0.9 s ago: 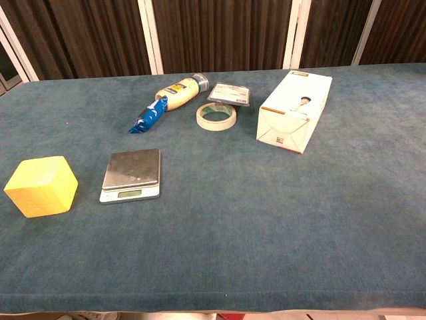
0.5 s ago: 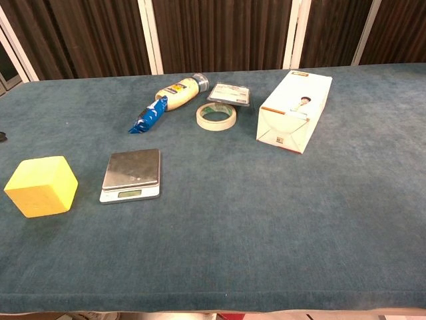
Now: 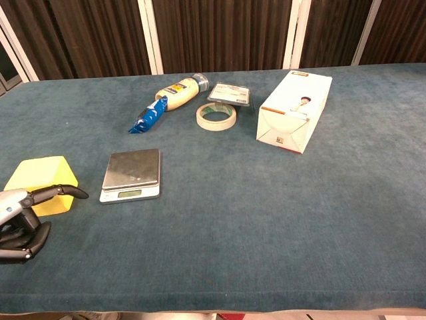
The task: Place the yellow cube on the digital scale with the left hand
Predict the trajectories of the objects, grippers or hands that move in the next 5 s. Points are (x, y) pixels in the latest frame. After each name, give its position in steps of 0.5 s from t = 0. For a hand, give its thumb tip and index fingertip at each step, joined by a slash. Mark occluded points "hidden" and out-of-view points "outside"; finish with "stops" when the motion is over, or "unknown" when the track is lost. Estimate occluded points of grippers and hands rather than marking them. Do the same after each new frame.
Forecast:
yellow cube: (42, 186) (42, 186) (42, 186) (42, 186) (42, 186) (42, 186) (42, 186) (42, 186) (42, 182) (50, 164) (97, 152)
left robot hand: (49, 222)/(89, 197) (77, 223)/(109, 194) (79, 219)/(110, 193) (75, 223)/(106, 197) (73, 225)/(106, 197) (76, 227)/(109, 198) (77, 223)/(109, 197) (52, 175)/(76, 119) (35, 199)/(59, 145) (46, 181)/(62, 135) (94, 169)/(108, 124)

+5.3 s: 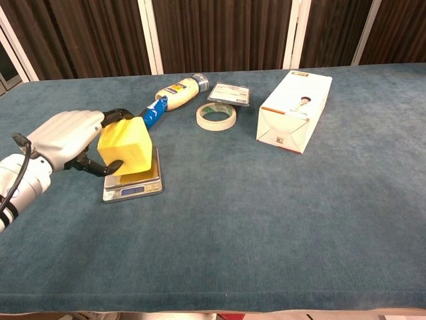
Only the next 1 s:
yellow cube: (126, 145) (122, 155) (124, 154)
left robot hand: (122, 162)/(135, 118) (120, 170)/(132, 127) (120, 169)/(134, 118)

